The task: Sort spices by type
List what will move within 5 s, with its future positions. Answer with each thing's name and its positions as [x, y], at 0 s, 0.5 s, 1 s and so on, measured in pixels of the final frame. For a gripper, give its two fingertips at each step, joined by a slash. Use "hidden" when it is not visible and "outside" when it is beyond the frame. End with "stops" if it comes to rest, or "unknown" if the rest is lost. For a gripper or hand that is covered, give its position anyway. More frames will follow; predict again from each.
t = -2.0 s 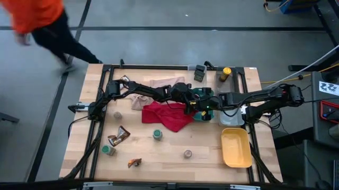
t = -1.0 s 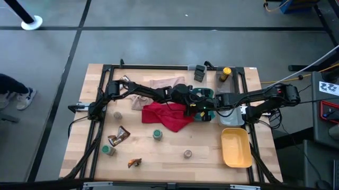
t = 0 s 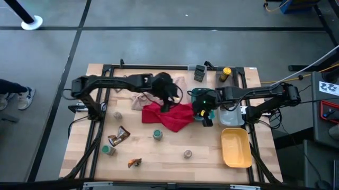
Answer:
robot's left gripper: [178, 98]/[177, 105] [161, 102]/[161, 109] [161, 107]/[161, 113] stops
robot's right gripper: [193, 116]/[193, 116] [192, 135]/[189, 128] [194, 156]/[189, 146] [193, 163]/[188, 153] [190, 159]/[184, 150] [190, 159]/[184, 151] [188, 156]/[184, 149] [193, 145]/[189, 139] [200, 117]/[199, 111] [205, 100]/[206, 95] [206, 101]/[207, 96]

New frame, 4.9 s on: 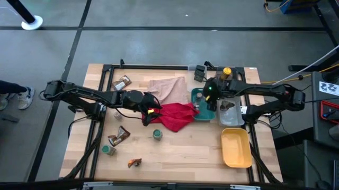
robot's left gripper: [162, 109]/[163, 115] [162, 109]/[163, 115] [162, 109]/[163, 115] [162, 109]/[163, 115] [158, 114]/[158, 120] [153, 126]/[152, 133] [153, 125]/[154, 131] [150, 128]/[151, 134] [151, 126]/[152, 132] [151, 127]/[151, 134] [151, 128]/[150, 135]
robot's right gripper: [206, 101]/[207, 95] [206, 103]/[207, 97] [207, 104]/[209, 97] [205, 102]/[206, 94] [191, 107]/[191, 99] [192, 121]/[189, 112] [193, 124]/[190, 114] stops

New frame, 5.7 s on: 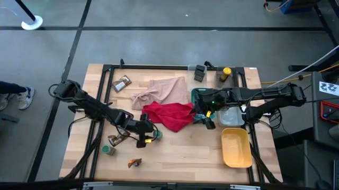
green-capped spice jar: [157, 135] [160, 136] [164, 137] [167, 137] [168, 137] [168, 136] [184, 137] [202, 137] [221, 138] [226, 137] [228, 136]
robot's left gripper: [154, 131]/[154, 138] [158, 132]/[157, 138] [163, 134]/[162, 140] [166, 134]/[165, 141] stops
robot's right gripper: [193, 124]/[190, 114] [188, 125]/[186, 116] [176, 135]/[173, 126] [171, 139]/[168, 130] [170, 141]/[167, 132] [169, 140]/[167, 133] [176, 141]/[174, 134] [198, 141]/[196, 133] [219, 141]/[221, 134] [229, 141]/[232, 134] [228, 136]/[231, 130]

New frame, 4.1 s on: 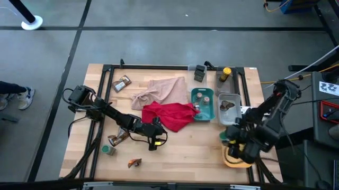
green-capped spice jar: [225, 138] [227, 137] [228, 135] [230, 136] [233, 138] stops
robot's left gripper: [167, 134]/[167, 141] [167, 134]/[167, 141] [167, 134]/[167, 141] [167, 134]/[167, 141] [168, 134]/[167, 141] [169, 134]/[168, 141] [167, 134]/[166, 140] [145, 150]/[146, 154] [135, 158]/[138, 161] [132, 158]/[135, 161] [133, 159]/[135, 162]
robot's right gripper: [223, 141]/[225, 134] [229, 139]/[232, 133] [228, 136]/[231, 130] [228, 137]/[232, 131] [233, 142]/[239, 134] [237, 147]/[243, 138] [239, 157]/[244, 147] [233, 155]/[236, 144] [232, 155]/[235, 144] stops

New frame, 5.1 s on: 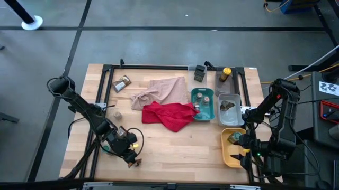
orange-brown spice packet: [135, 163] [135, 163] hidden hidden hidden hidden hidden hidden [172, 148] [182, 139] [185, 139]
robot's left gripper: [133, 159]/[135, 162] [134, 158]/[136, 161] [135, 158]/[138, 161] [135, 157]/[138, 161] [135, 158]/[138, 163] [137, 158]/[138, 164] [137, 160]/[138, 162] [149, 157]/[149, 157] [173, 144]/[173, 144] [181, 137]/[181, 137] [183, 137]/[183, 137]
robot's right gripper: [231, 156]/[233, 145] [231, 156]/[233, 144] [231, 156]/[233, 145] [231, 156]/[233, 145] [231, 156]/[233, 145] [231, 156]/[233, 145] [229, 155]/[232, 144] [225, 152]/[227, 139] [217, 145]/[220, 133] [198, 136]/[201, 125] [187, 135]/[188, 125]

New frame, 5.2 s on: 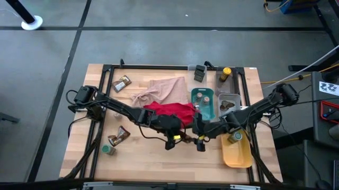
orange-brown spice packet: [186, 139] [185, 139] [184, 141] [183, 142] [182, 143] [183, 143] [183, 143] [185, 142] [194, 131] [212, 116] [222, 113]
robot's left gripper: [185, 137]/[185, 137] [184, 137]/[184, 137] [182, 139]/[182, 139] [182, 139]/[182, 139] [180, 141]/[180, 141] [181, 140]/[181, 140] [181, 140]/[181, 140] [181, 139]/[181, 142] [181, 135]/[180, 141] [180, 128]/[180, 134] [180, 129]/[180, 134]
robot's right gripper: [184, 138]/[184, 128] [182, 139]/[182, 129] [182, 140]/[182, 132] [180, 139]/[180, 136] [180, 140]/[180, 135] [180, 140]/[180, 135] [179, 139]/[179, 139] [180, 139]/[180, 139] [188, 129]/[188, 129] [209, 109]/[209, 109] [223, 107]/[223, 107]

